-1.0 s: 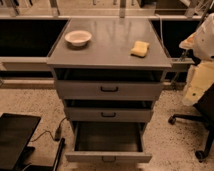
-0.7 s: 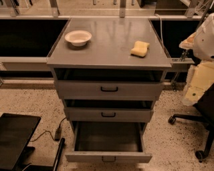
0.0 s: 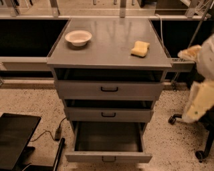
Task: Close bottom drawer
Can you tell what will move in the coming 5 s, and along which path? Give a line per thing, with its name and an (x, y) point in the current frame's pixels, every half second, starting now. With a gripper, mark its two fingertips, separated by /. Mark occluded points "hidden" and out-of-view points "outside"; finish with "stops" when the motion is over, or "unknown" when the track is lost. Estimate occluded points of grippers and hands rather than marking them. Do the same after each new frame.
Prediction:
robot gripper with yellow fingers: (179, 54)/(186, 120) (180, 87)/(180, 151) (178, 117)/(176, 165) (175, 146)/(172, 169) (174, 156)/(171, 170) outside outside outside outside outside outside

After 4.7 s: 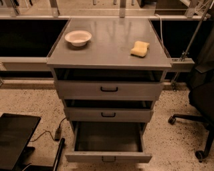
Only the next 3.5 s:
gray drawer with black handle: (109, 141) (109, 141) (109, 141) (109, 141) (109, 136) (109, 130) (109, 123) (109, 120)
robot gripper with yellow fingers: outside (131, 167)/(123, 170) (132, 166)/(124, 170) (133, 163)/(124, 170) (133, 156)/(124, 170) (130, 148)/(121, 169) (128, 142)/(119, 165) (123, 134)/(115, 156)

